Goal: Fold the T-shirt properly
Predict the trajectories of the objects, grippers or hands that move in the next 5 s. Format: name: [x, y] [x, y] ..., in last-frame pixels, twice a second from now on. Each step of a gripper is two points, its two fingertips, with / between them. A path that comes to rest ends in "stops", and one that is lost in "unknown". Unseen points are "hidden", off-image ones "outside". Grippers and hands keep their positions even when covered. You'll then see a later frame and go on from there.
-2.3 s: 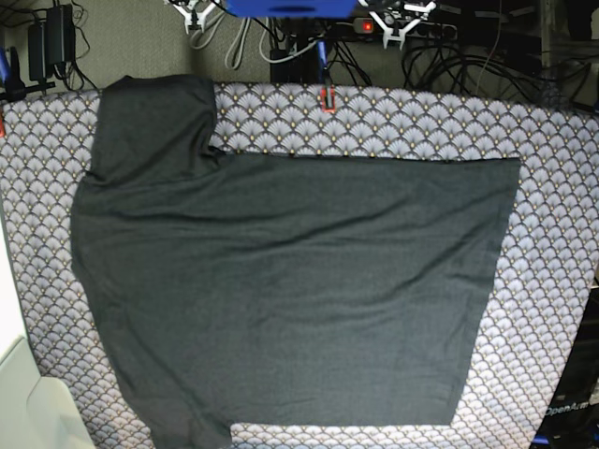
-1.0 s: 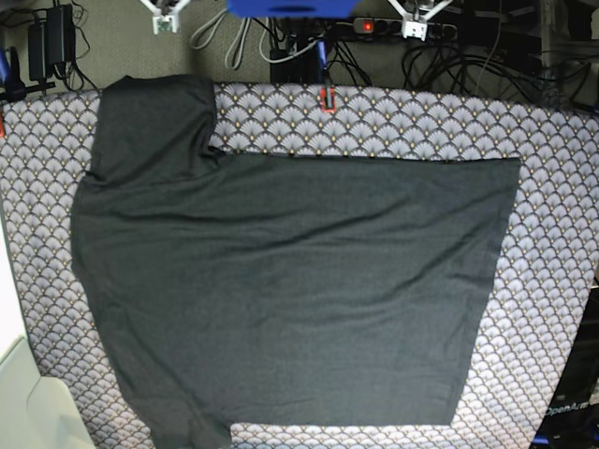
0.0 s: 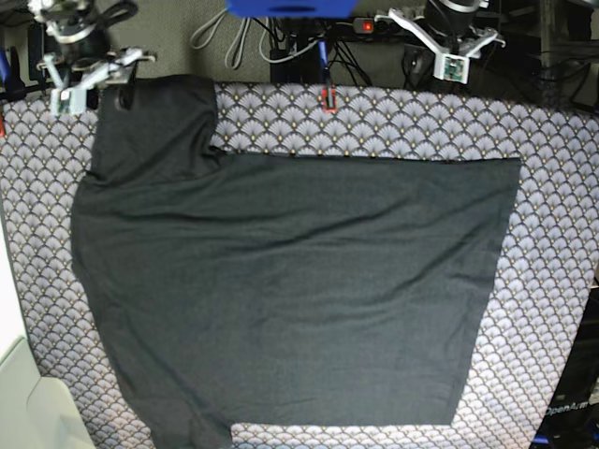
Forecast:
robot's left gripper: [441, 72]/[418, 69] [509, 94]/[486, 98] [537, 100]/[515, 107] [541, 108]/[519, 114] [564, 152]/[542, 160] [557, 160]/[536, 172] [532, 177]/[508, 189] [524, 171]/[500, 183] [498, 175]/[492, 178] [494, 170]/[492, 171] [520, 142]/[518, 142]
robot's right gripper: [128, 105]/[100, 105] [101, 127]/[76, 126] [116, 115]/[92, 114] [144, 108]/[127, 109] [144, 105]/[142, 106] [144, 106]/[142, 106] [144, 106]/[142, 106] [144, 106]/[142, 106] [144, 106]/[142, 106] [144, 107]/[142, 107] [131, 92]/[129, 93]

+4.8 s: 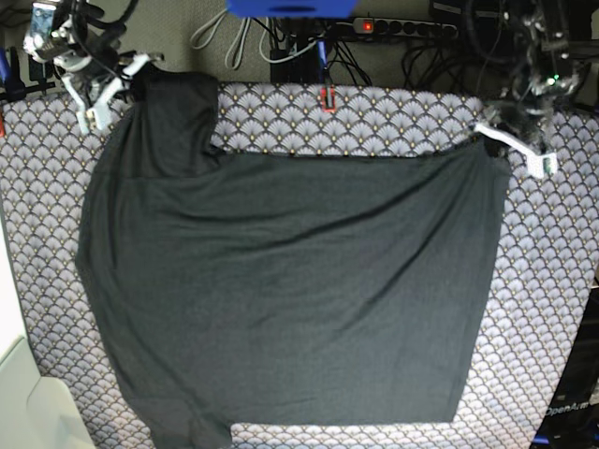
dark grey T-shirt: [280, 272] [284, 255] [282, 249] [280, 261] [282, 282] [283, 297] [282, 303] stops
robot's left gripper: [499, 152]/[497, 153] [527, 132]/[526, 132] [528, 126]/[527, 126] [531, 180]/[530, 181] [531, 219]/[530, 220] [510, 252]/[509, 252] [513, 281]/[512, 281] [523, 266]/[493, 275] [525, 239]/[493, 248] [520, 219]/[489, 228] [509, 220]/[497, 224]
robot's right gripper: [142, 95]/[139, 96] [112, 89]/[110, 90] [87, 78]/[85, 78] [79, 132]/[77, 133] [81, 190]/[78, 191] [84, 245]/[81, 245] [88, 267]/[86, 267] [120, 257]/[102, 264] [93, 228]/[72, 234] [95, 217]/[75, 223] [94, 217]/[74, 223]

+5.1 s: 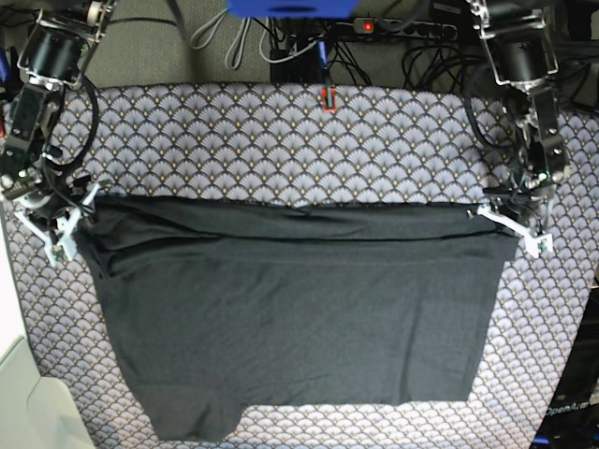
dark grey T-shirt: [282, 303] [282, 303] [277, 289] [275, 264] [273, 238] [272, 223] stops
robot's left gripper: [503, 222]/[500, 222] [503, 221]/[500, 222] [505, 208]/[502, 209] [516, 161]/[513, 161] [520, 129]/[517, 129] [531, 131]/[509, 135] [543, 131]/[503, 137] [573, 170]/[534, 181] [561, 250]/[523, 264] [551, 284]/[511, 295] [550, 284]/[511, 296]
robot's right gripper: [95, 216]/[75, 222] [99, 199]/[86, 203] [68, 180]/[67, 181] [62, 136]/[61, 136] [50, 111]/[48, 111] [55, 103]/[42, 108] [38, 96]/[20, 101] [19, 144]/[1, 148] [76, 268]/[59, 271] [108, 283]/[92, 287] [116, 275]/[99, 278]

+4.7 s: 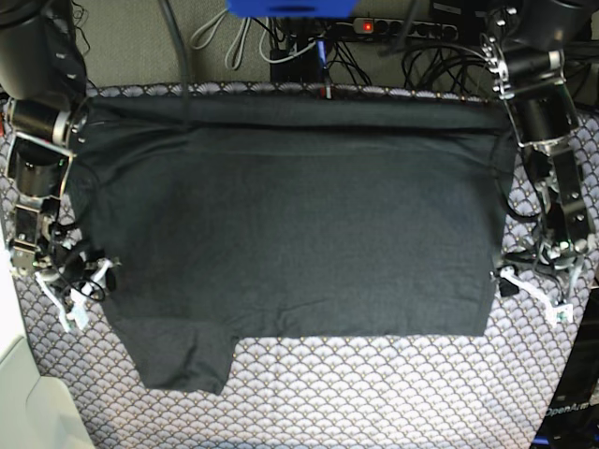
dark grey T-shirt: [272, 223] [272, 223] [272, 223] [272, 223] [272, 222] [271, 222] [270, 216] [268, 206] [267, 190] [268, 176] [266, 170]
robot's left gripper: [549, 279]/[510, 290] [548, 283]/[510, 295] [527, 301]/[489, 313] [511, 298]/[474, 308] [497, 295]/[460, 306] [485, 294]/[478, 296] [483, 298]/[481, 298] [498, 281]/[496, 281] [505, 265]/[503, 265] [532, 237]/[530, 237] [531, 226]/[529, 226]
robot's right gripper: [114, 283]/[97, 286] [117, 272]/[100, 275] [109, 268]/[108, 268] [109, 266]/[108, 266] [111, 266]/[110, 266] [111, 266]/[110, 266] [101, 262]/[100, 263] [88, 242]/[86, 242] [58, 234]/[57, 235] [68, 207]/[67, 207] [65, 191]/[63, 192]

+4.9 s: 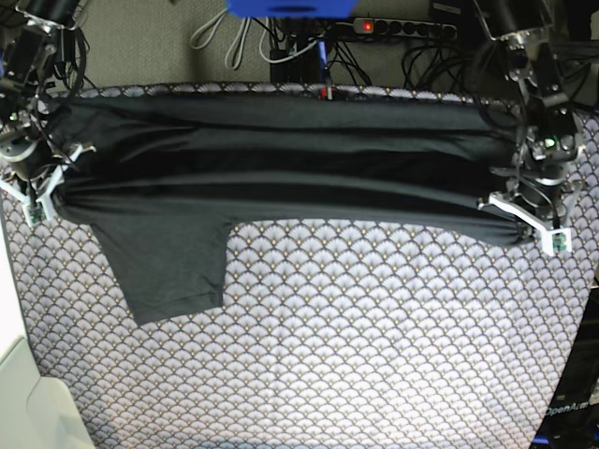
dark grey T-shirt: [267, 171] [263, 167] [262, 165] [261, 162] [259, 160] stops
robot's left gripper: [530, 231]/[529, 231] [528, 210]/[526, 210] [523, 196]/[521, 196] [521, 188]/[518, 189] [522, 176]/[511, 179] [524, 178]/[512, 181] [528, 173]/[486, 178] stops
robot's right gripper: [62, 197]/[61, 198] [72, 164]/[71, 165] [73, 151]/[71, 152] [76, 140]/[74, 141] [55, 139]/[53, 140] [57, 136]/[53, 137] [50, 124]/[34, 129] [39, 154]/[17, 160] [91, 243]/[65, 250] [123, 258]/[98, 264] [133, 255]/[108, 261]

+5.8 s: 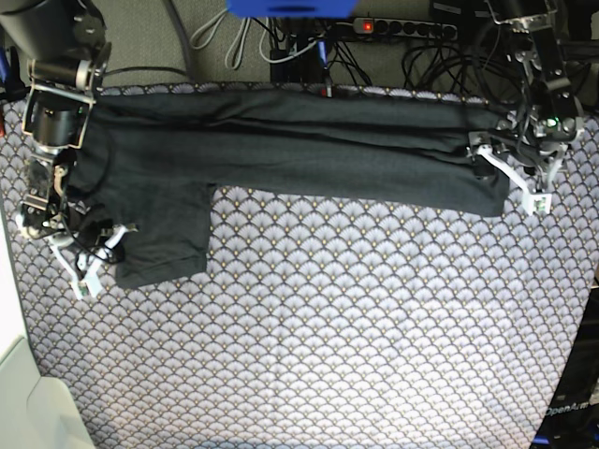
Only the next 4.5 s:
dark grey T-shirt: [258, 158] [264, 155] [269, 152] [277, 150] stops
robot's left gripper: [525, 171]/[482, 175] [523, 170]/[481, 174] [523, 170]/[481, 174] [523, 173]/[481, 177] [523, 174]/[481, 178] [523, 174]/[481, 177] [523, 174]/[480, 177] [505, 167]/[464, 166] [487, 168]/[464, 168] [477, 191]/[472, 191]
robot's right gripper: [124, 249]/[122, 250] [111, 220]/[109, 220] [87, 211]/[85, 212] [82, 154]/[80, 154] [91, 130]/[89, 131] [95, 113]/[94, 113] [100, 116]/[98, 117] stops

